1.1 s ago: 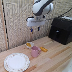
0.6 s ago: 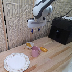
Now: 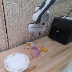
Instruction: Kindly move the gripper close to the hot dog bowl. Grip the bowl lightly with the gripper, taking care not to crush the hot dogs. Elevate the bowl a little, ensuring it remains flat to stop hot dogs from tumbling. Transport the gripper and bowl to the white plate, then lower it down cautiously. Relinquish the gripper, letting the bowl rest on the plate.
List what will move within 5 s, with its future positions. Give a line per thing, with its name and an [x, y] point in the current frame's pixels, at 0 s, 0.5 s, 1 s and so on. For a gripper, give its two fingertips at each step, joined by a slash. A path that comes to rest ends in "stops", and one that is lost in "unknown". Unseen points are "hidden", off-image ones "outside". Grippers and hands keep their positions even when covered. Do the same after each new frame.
small white bowl of hot dogs: [30, 45] [30, 45] [30, 45] [30, 45] [30, 43] [29, 40] [28, 36] [25, 33] [22, 34] [19, 37] [16, 45]
gripper: [39, 35]/[33, 35] [39, 40]/[33, 40] [38, 44]/[32, 44] [37, 45]/[32, 46] [35, 45]/[33, 45] [33, 42]/[33, 42] [33, 35]/[32, 36] [29, 33]/[29, 33] [26, 33]/[26, 33] [24, 36]/[24, 36] [21, 42]/[20, 43]

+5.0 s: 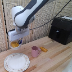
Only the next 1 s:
small white bowl of hot dogs: [16, 45] [15, 53] [17, 60]
gripper: [21, 42]/[20, 43] [20, 51]/[20, 51] [22, 57]/[21, 58]

